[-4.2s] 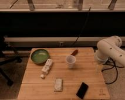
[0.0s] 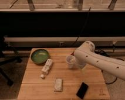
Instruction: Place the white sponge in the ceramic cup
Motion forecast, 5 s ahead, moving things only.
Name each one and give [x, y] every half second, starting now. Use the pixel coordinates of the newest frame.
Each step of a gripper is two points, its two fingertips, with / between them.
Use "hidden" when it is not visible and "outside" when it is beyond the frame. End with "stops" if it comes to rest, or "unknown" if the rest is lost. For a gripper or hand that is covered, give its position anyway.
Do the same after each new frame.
robot's right gripper: [82, 74]/[71, 63] [78, 73]/[65, 66] [74, 74]/[60, 68] [72, 75]/[58, 71] [70, 76]/[56, 73] [69, 77]/[55, 75] [68, 78]/[54, 76] [68, 79]/[54, 77] [67, 80]/[53, 78] [67, 80]/[53, 78] [66, 81]/[53, 78]

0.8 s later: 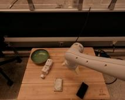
robot's right gripper: [76, 74]/[62, 67] [74, 74]/[60, 70] [71, 75]/[57, 72] [69, 76]/[55, 74] [69, 78]/[55, 76] [68, 79]/[54, 77] [67, 80]/[53, 77] [67, 80]/[53, 78] [66, 81]/[53, 78] stops

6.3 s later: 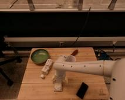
white sponge: [58, 85] [60, 82] [61, 80] [62, 77] [64, 75] [65, 72] [66, 69] [68, 67] [69, 65] [71, 64] [71, 61]
robot's right gripper: [66, 84]/[52, 82] [63, 86]/[55, 84] [60, 84]/[59, 84] [60, 82]/[59, 81] [61, 78]/[60, 78] [62, 74]/[61, 74] [64, 71]/[63, 71] [66, 67]/[65, 67] [70, 65]/[69, 64] [72, 63]/[70, 62] [71, 60]/[70, 60]

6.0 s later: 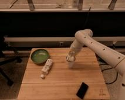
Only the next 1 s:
robot's right gripper: [73, 56]/[70, 55] [76, 57]/[67, 54] [77, 58]/[65, 53]

